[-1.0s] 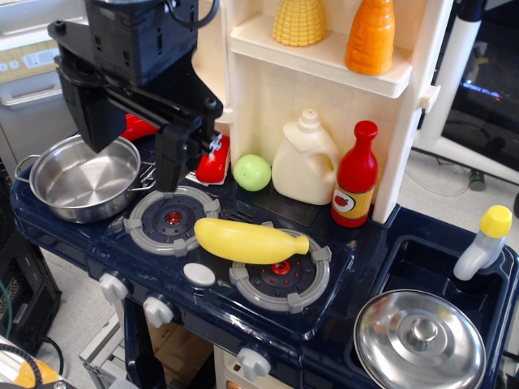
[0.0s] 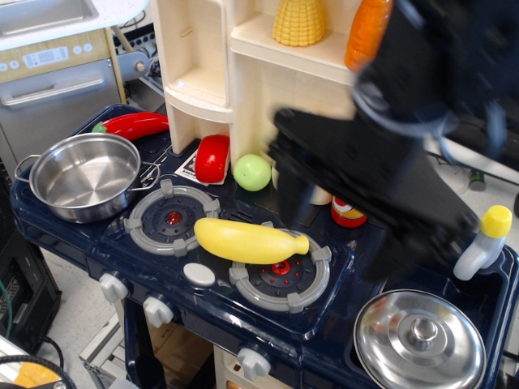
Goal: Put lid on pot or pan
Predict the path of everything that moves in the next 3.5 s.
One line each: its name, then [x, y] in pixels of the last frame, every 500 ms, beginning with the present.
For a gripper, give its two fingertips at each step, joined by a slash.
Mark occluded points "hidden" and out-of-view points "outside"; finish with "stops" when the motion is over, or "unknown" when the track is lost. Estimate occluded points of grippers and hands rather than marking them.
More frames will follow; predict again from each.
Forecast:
steel pot lid: [420, 344] [420, 344] [420, 344] [426, 346] [431, 347] [374, 284] [317, 222] [165, 165]
black robot gripper: [289, 225]/[371, 279] [366, 286]/[444, 329] [388, 315]/[462, 354] [394, 328]/[454, 361] [406, 341]/[443, 361] [353, 276]/[386, 293] [299, 210]/[328, 224] [150, 160]/[172, 171]

